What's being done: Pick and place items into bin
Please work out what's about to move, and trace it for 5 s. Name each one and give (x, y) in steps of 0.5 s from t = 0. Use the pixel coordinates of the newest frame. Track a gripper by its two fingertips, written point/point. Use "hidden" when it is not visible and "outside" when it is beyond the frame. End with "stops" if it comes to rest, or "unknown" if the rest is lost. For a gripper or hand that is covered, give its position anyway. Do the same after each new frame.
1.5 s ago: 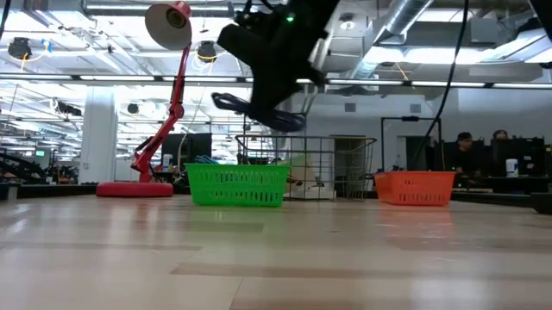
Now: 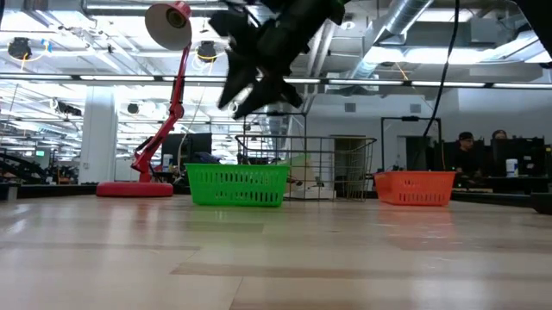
robot's left gripper: outside outside (123, 6)/outside (124, 55)/(116, 48) (122, 64)/(114, 57) (121, 69)/(113, 62) (121, 71)/(113, 65) (120, 77)/(112, 71) (121, 91)/(113, 86) stops
robot's right gripper: (223, 109)/(235, 118) (211, 70)/(221, 85) outside/(234, 5) outside outside outside (476, 15)/(458, 32) (464, 53)/(449, 68) (459, 70)/(445, 83) stops

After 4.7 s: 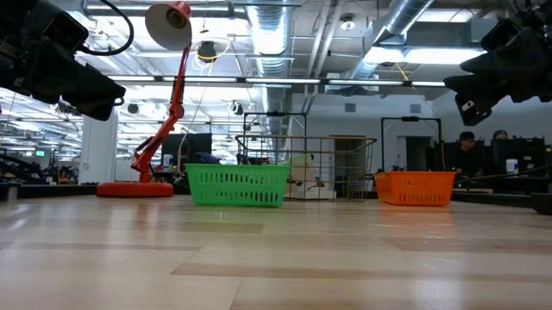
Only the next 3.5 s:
robot's left gripper: (121, 91)/(113, 86) (121, 91)/(113, 86) (121, 91)/(113, 86) (116, 90)/(106, 85) (111, 90)/(101, 84) stops

